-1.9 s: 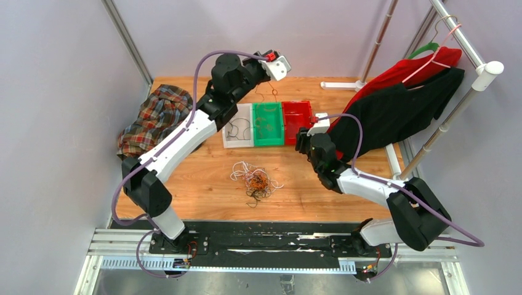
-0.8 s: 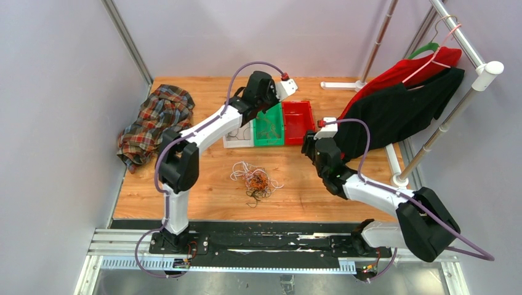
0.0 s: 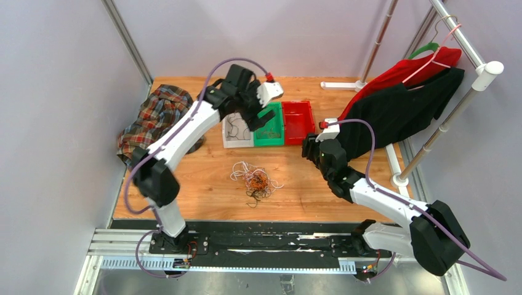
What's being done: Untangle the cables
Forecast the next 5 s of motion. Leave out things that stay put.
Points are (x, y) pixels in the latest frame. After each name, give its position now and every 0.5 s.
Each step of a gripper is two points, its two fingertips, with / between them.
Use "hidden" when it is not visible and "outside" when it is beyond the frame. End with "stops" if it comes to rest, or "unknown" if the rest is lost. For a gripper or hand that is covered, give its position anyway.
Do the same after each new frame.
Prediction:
white cable: (247, 174) (247, 172) (246, 171) (246, 170) (241, 172) (240, 161) (241, 140) (243, 118) (232, 70) (249, 65) (277, 82)
white cable: (260, 178) (259, 178) (257, 177) (256, 176) (248, 178) (248, 178) (256, 176) (264, 174) (266, 174) stops
red shirt on green hanger: (390, 98) (388, 99) (386, 100) (383, 102) stops
robot's left gripper: (255, 106)/(265, 126) (245, 154)/(245, 173) (248, 161)/(246, 168) (245, 158)/(245, 158) (244, 155)/(244, 155) (247, 158)/(247, 158) (255, 141)/(255, 141) (243, 90)/(243, 90) (221, 30)/(221, 30) (241, 38)/(241, 38) (281, 61)/(281, 61)
robot's right gripper: (303, 140)/(313, 139) (289, 154)/(298, 152) (291, 157)/(297, 155) (273, 166)/(282, 161) (245, 164)/(255, 155) (242, 153)/(253, 145) (235, 158)/(246, 152) (252, 172)/(262, 167) (253, 173)/(264, 168) (258, 156)/(273, 151) (290, 123)/(307, 122)

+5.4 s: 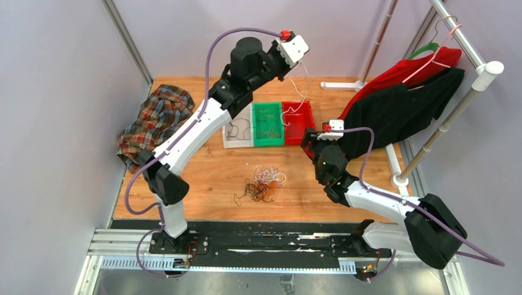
white cable: (297, 95) (299, 103) (299, 113) (300, 118) (303, 120) stops
white cable: (270, 176) (270, 176) (270, 176) (270, 176) (270, 176) (270, 176) (270, 176) (270, 176) (270, 174) (269, 169) (270, 162)
robot's left gripper: (298, 53)/(298, 53) (301, 68)/(301, 68) (297, 91)/(297, 91) (302, 108)/(302, 108) (292, 97)/(304, 114) (257, 111)/(269, 131) (258, 153)/(267, 168) (273, 163)/(280, 174) (274, 170)/(279, 177) (274, 176)/(274, 176) (271, 150)/(271, 150)
robot's right gripper: (307, 126)/(324, 127) (316, 132)/(334, 134) (319, 136)/(338, 137) (322, 140)/(341, 141) (319, 142)/(337, 142) (308, 139)/(325, 137) (304, 147)/(320, 146) (306, 149)/(322, 148) (304, 150)/(321, 148) (302, 152)/(319, 150) (294, 151)/(310, 145)

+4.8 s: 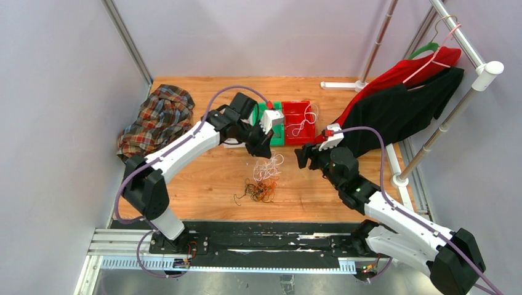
white cable: (269, 165) (268, 159) (264, 149) (258, 143) (245, 117) (228, 86) (194, 98) (185, 100) (181, 88) (159, 140) (187, 115)
white cable: (263, 174) (263, 174) (260, 172) (258, 173) (258, 174) (257, 175) (249, 183) (245, 185) (245, 186) (247, 186) (250, 182)
robot's left gripper: (271, 157)/(271, 157) (265, 148)/(265, 148) (261, 136)/(261, 136) (252, 128)/(252, 128) (232, 94)/(232, 94) (203, 39)/(203, 39) outside outside outside outside outside
robot's right gripper: (296, 149)/(313, 145) (286, 154)/(302, 146) (259, 155)/(272, 143) (247, 151)/(258, 141) (244, 170)/(254, 161) (252, 184)/(263, 175) (252, 184)/(264, 175) (251, 181)/(262, 171) (225, 175)/(235, 162) (240, 187)/(248, 178) (237, 164)/(249, 152)

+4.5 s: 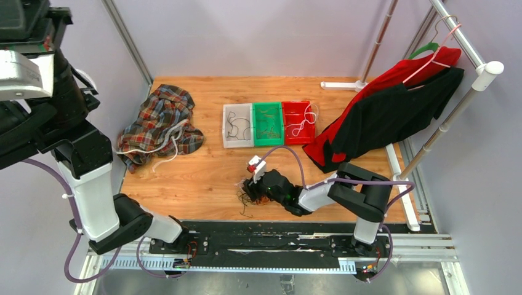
white cable: (157, 145) (190, 112) (241, 79) (287, 68) (301, 75) (303, 82) (299, 101) (299, 114) (299, 118) (299, 121) (300, 123)
robot's left gripper: outside outside outside outside outside (310, 13)/(310, 13) (306, 29)/(306, 29) (311, 66)/(311, 66) (305, 75)/(305, 75) (303, 101)/(303, 101) (296, 100)/(302, 117)
robot's right gripper: (242, 188)/(250, 179) (234, 160)/(247, 148) (237, 131)/(250, 121) (286, 100)/(297, 97) (296, 92)/(306, 90) (301, 110)/(312, 108) (323, 123)/(336, 126) (333, 126)/(346, 131) stops

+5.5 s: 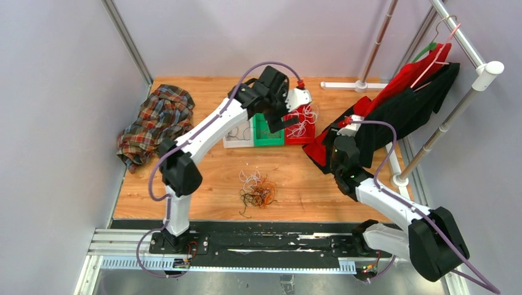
white cable: (251, 180) (251, 181) (251, 182) (252, 180) (252, 170) (254, 152) (244, 114) (208, 58) (226, 49) (277, 72) (301, 92)
orange and black cable tangle: (259, 194) (259, 194) (259, 194) (259, 194) (259, 194) (259, 194) (259, 190) (256, 182) stops
robot's left gripper: (276, 106)/(283, 128) (245, 165)/(248, 182) (243, 163)/(243, 181) (244, 173)/(242, 182) (247, 156)/(247, 156) (248, 137)/(248, 137) (234, 90)/(234, 90) (175, 23)/(175, 23) (190, 15)/(190, 15) (268, 61)/(268, 61) (297, 70)/(297, 70)
robot's right gripper: (330, 128)/(342, 131) (307, 139)/(320, 140) (293, 158)/(304, 156) (294, 158)/(304, 156) (285, 160)/(297, 156) (253, 157)/(266, 146) (243, 165)/(255, 155) (245, 182)/(255, 173) (249, 182)/(263, 172) (289, 154)/(306, 152) (322, 150)/(339, 154)

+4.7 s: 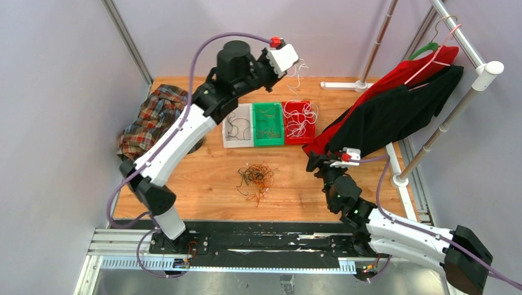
white cable: (298, 81) (304, 99) (302, 115) (300, 123) stops
robot's left gripper: (288, 66)/(288, 66) (299, 77)/(299, 77) (299, 98)/(299, 98) (300, 130)/(300, 130) (298, 111)/(304, 130) (265, 124)/(270, 147) (255, 157)/(255, 174) (253, 165)/(254, 168) (249, 162)/(249, 162) stops
robot's right gripper: (312, 149)/(329, 151) (324, 151)/(341, 154) (326, 151)/(343, 155) (326, 153)/(343, 156) (324, 153)/(341, 156) (318, 153)/(335, 154) (305, 157)/(318, 155) (292, 163)/(304, 160) (264, 164)/(276, 159) (253, 165)/(265, 156) (245, 162)/(257, 153)

